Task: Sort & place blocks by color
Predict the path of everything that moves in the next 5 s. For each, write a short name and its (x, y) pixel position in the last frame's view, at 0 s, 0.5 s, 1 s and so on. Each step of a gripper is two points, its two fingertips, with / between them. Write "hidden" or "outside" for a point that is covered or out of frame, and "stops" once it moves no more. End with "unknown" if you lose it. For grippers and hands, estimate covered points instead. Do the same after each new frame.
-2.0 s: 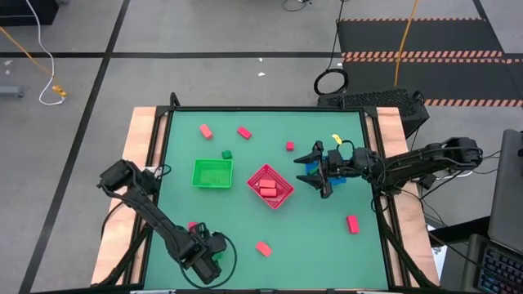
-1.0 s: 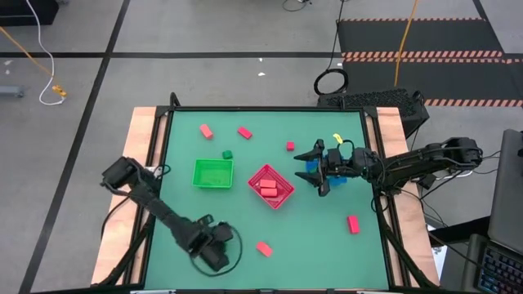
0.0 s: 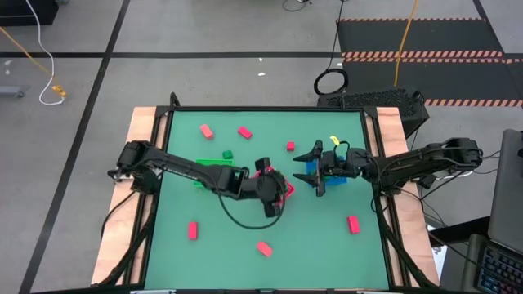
green rectangular block: hidden (274, 201) hidden hidden hidden hidden hidden hidden hidden (311, 158) (317, 165)
robot's left gripper: (285, 180)/(287, 190) (280, 182)/(280, 182) (273, 177)/(275, 189) (274, 178)/(279, 190) (280, 181)/(284, 191) (280, 182)/(284, 191) (279, 183)/(284, 193) (283, 182)/(285, 187) (299, 161)/(301, 166) (314, 153)/(317, 158) (317, 153)/(322, 164)
robot's right gripper: (292, 174)/(292, 160) (292, 175)/(292, 163) (292, 174)/(292, 162) (292, 174)/(292, 162) (292, 175)/(292, 162) (292, 175)/(292, 163) (292, 175)/(292, 163) (292, 175)/(292, 163) (295, 172)/(294, 159) (314, 168)/(312, 154) (314, 166)/(313, 152)

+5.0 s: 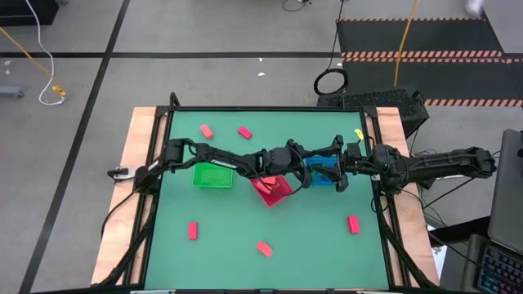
red rectangular block: (353, 224) (353, 224) (353, 224) (353, 224) (353, 224) (353, 224) (353, 224) (353, 224) (354, 224) (354, 225) (332, 204)
robot's left gripper: (317, 153)/(322, 164) (299, 149)/(306, 165) (253, 177)/(257, 189) (262, 203)/(265, 216) (247, 168)/(252, 179) (240, 151)/(246, 161) (243, 126)/(250, 137) (243, 119)/(249, 130) (244, 115)/(250, 126) (245, 116)/(250, 128) (248, 125)/(252, 137)
robot's right gripper: (314, 166)/(313, 152) (312, 168)/(312, 154) (313, 179)/(310, 165) (302, 176)/(300, 163) (293, 175)/(293, 162) (290, 175)/(291, 162) (307, 189)/(312, 178) (342, 218)/(355, 214) (346, 225)/(360, 223) (348, 224)/(357, 221) (334, 228)/(338, 225)

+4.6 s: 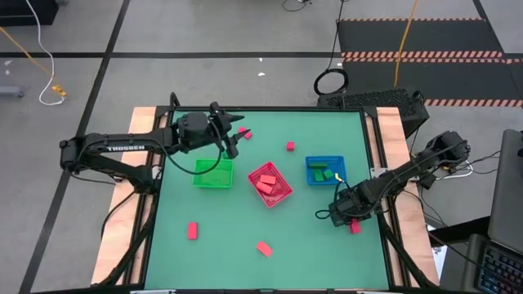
red rectangular block: (354, 225) (326, 198) (302, 176) (293, 170) (284, 164) (281, 162) (273, 164) (253, 157) (230, 147) (219, 162) (208, 175)
robot's left gripper: (245, 117)/(250, 129) (251, 130)/(254, 143) (255, 140)/(256, 154) (266, 156)/(267, 169) (268, 162)/(269, 175) (271, 157)/(273, 170) (276, 161)/(278, 173) (270, 159)/(271, 166) (229, 148)/(233, 154) (213, 158)/(220, 165) (212, 164)/(224, 177)
robot's right gripper: (348, 224)/(355, 222) (323, 223)/(326, 220) (297, 170)/(299, 163) (281, 166)/(281, 158) (278, 166)/(277, 159) (278, 165)/(277, 157) (268, 169)/(267, 162) (267, 169)/(266, 156) (268, 170)/(266, 156) (268, 168)/(266, 154) (268, 162)/(267, 148)

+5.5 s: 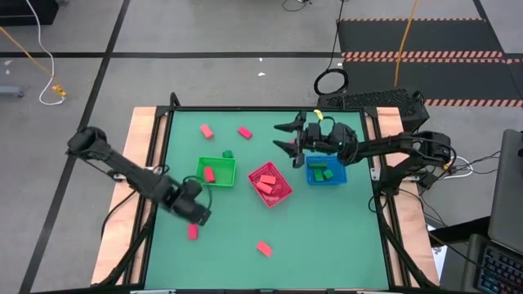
red rectangular block: (193, 230) hidden hidden hidden hidden hidden (217, 173) (221, 173) stops
robot's left gripper: (190, 207)/(202, 214) (189, 223)/(203, 227) (185, 229)/(200, 233) (186, 227)/(196, 231) (191, 202)/(197, 205) (212, 160)/(218, 163) (211, 155)/(224, 163) (217, 132)/(231, 142) (227, 123)/(236, 133) (237, 123)/(245, 135) (235, 118)/(242, 130)
robot's right gripper: (273, 139)/(274, 126) (279, 123)/(281, 111) (280, 122)/(283, 109) (280, 123)/(283, 110) (281, 122)/(283, 109) (280, 122)/(283, 109) (280, 122)/(282, 109) (274, 115)/(280, 105) (285, 132)/(291, 123) (286, 146)/(291, 136) (284, 147)/(290, 139)

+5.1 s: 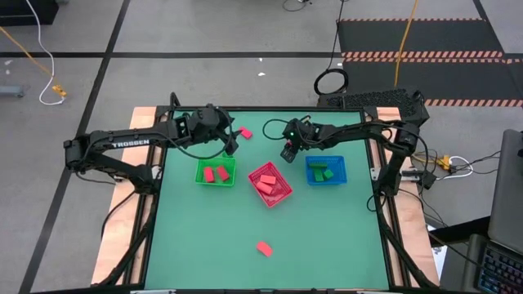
red cube: (290, 146) (277, 147) (265, 147) (252, 148) (228, 166) (226, 163) (226, 169) stops
robot's left gripper: (235, 119)/(242, 130) (233, 125)/(240, 136) (230, 126)/(237, 137) (230, 133)/(236, 145) (209, 124)/(219, 133) (211, 128)/(220, 138) (209, 128)/(219, 137) (213, 125)/(223, 133) (223, 131)/(230, 140) (223, 133)/(231, 141) (227, 146)/(232, 156)
robot's right gripper: (285, 145)/(290, 139) (285, 144)/(288, 139) (258, 140)/(260, 135) (247, 149)/(248, 143) (225, 168)/(225, 162) (221, 167)/(222, 160) (220, 167)/(223, 152) (233, 157)/(235, 140) (254, 136)/(260, 118) (281, 123)/(289, 106) (294, 125)/(302, 108)

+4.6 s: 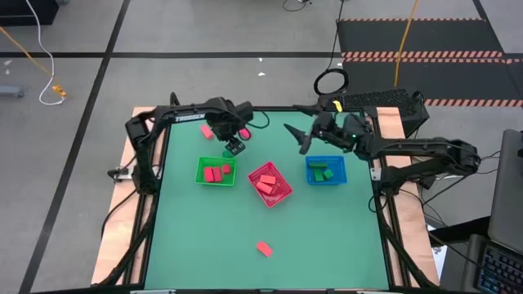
green cube: (227, 154) (227, 154) (227, 154) (227, 154) hidden hidden hidden hidden (311, 155) (312, 163) (313, 168)
robot's left gripper: (223, 138)/(230, 147) (227, 147)/(232, 158) (224, 147)/(229, 157) (226, 149)/(231, 159) (226, 151)/(229, 156) (239, 145)/(241, 151) (259, 163)/(260, 169) (295, 146)/(296, 152) (313, 154)/(314, 159) (310, 148)/(314, 162) (278, 130)/(284, 140)
robot's right gripper: (285, 123)/(293, 106) (295, 125)/(303, 108) (295, 125)/(303, 108) (296, 123)/(304, 106) (296, 123)/(304, 106) (299, 114)/(311, 99) (303, 111)/(316, 97) (318, 110)/(332, 98) (323, 113)/(336, 102) stops

